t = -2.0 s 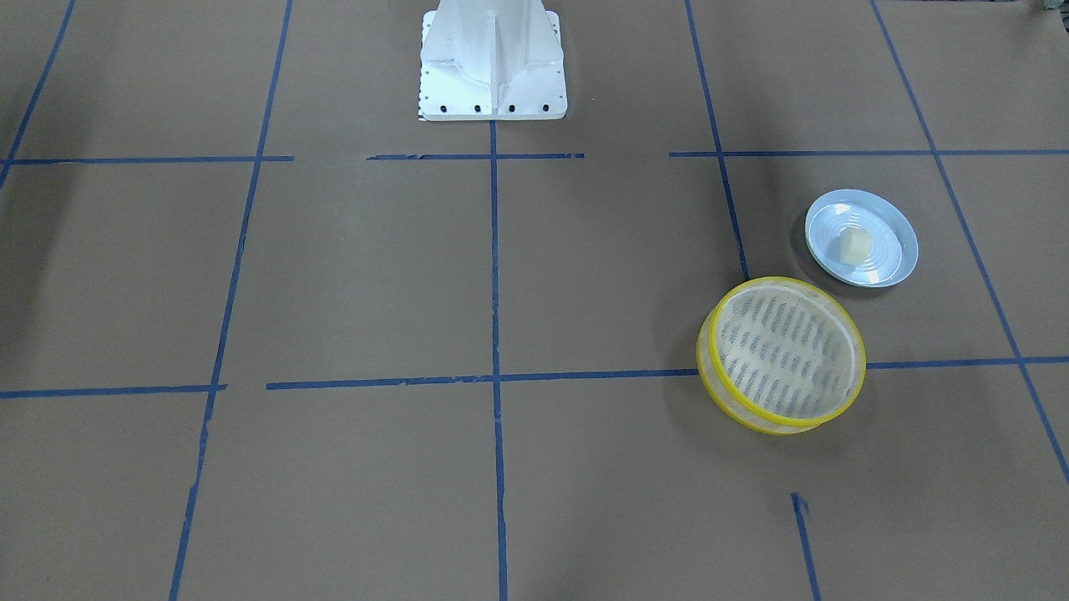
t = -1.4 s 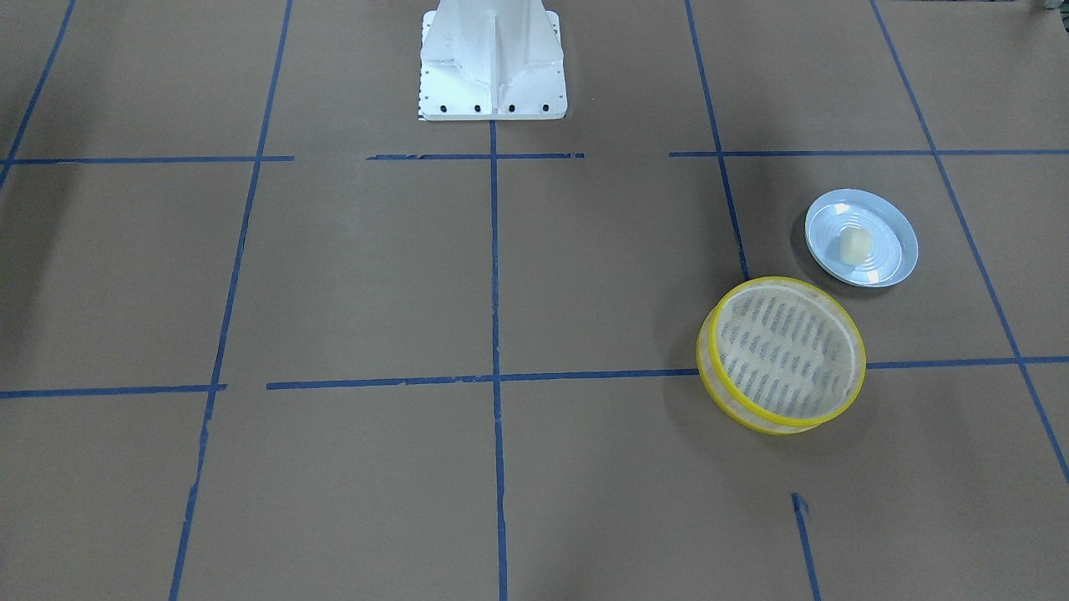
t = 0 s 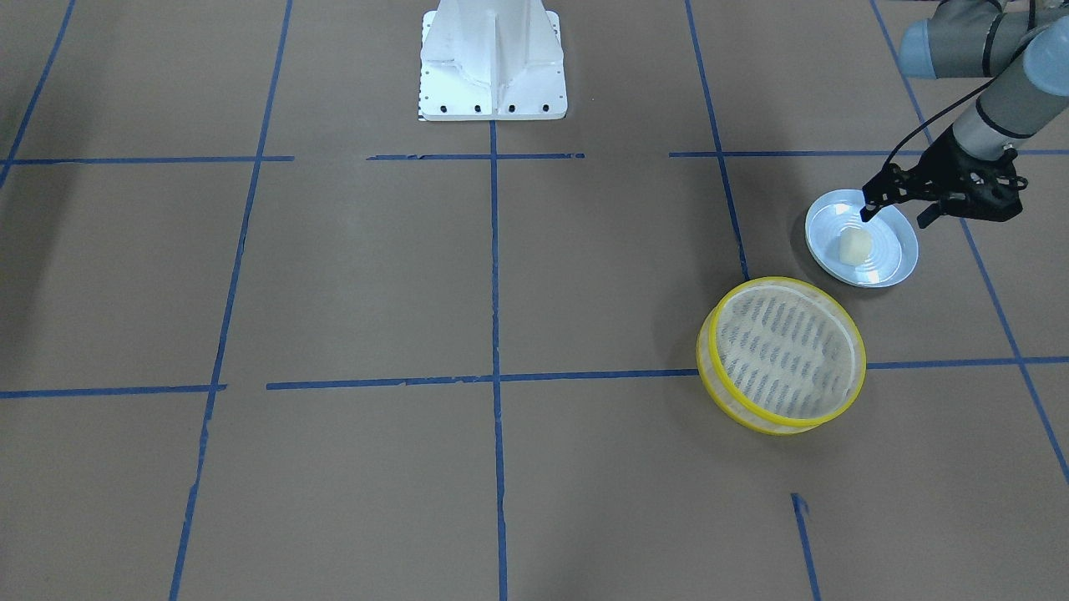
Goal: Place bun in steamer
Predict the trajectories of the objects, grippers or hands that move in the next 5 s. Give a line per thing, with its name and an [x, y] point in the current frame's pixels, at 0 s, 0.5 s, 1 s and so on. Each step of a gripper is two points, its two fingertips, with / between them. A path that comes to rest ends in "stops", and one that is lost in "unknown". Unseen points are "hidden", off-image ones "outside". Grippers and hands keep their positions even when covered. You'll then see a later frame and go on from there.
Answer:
white bun: [853, 245] [853, 245] [853, 245] [855, 244] [862, 235] [870, 227] [873, 229] [865, 261] [857, 292] [841, 316] [817, 330]
robot's left gripper: [918, 226]/[864, 221] [896, 245]/[843, 240] [888, 244]/[836, 239] [875, 243]/[837, 239] [858, 242]/[849, 241] [860, 227]/[856, 226] [913, 211]/[908, 211] [943, 234]/[934, 233] [904, 274]/[893, 273] [829, 314]/[819, 313] [807, 337]/[795, 335]

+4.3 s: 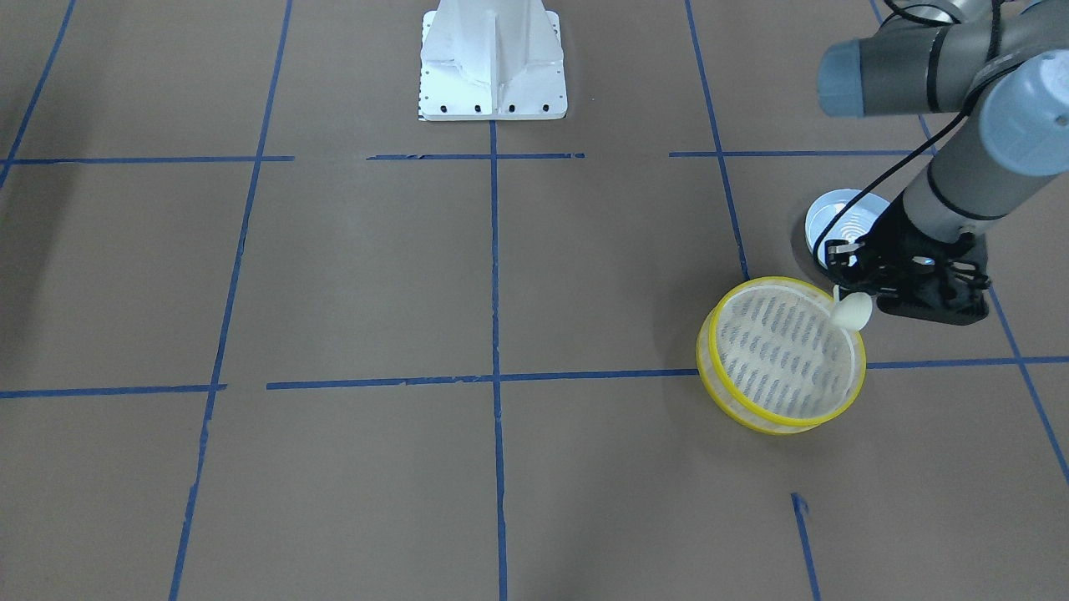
white bun: [852, 311] [827, 324] [803, 337] [782, 349] stops
robot's left gripper: [854, 297]/[843, 295] [815, 332]/[804, 330] [794, 338]/[780, 335] [793, 338]/[772, 333] [815, 340]/[755, 326] [859, 317]/[792, 299] [1037, 282]/[959, 270] outside outside outside outside

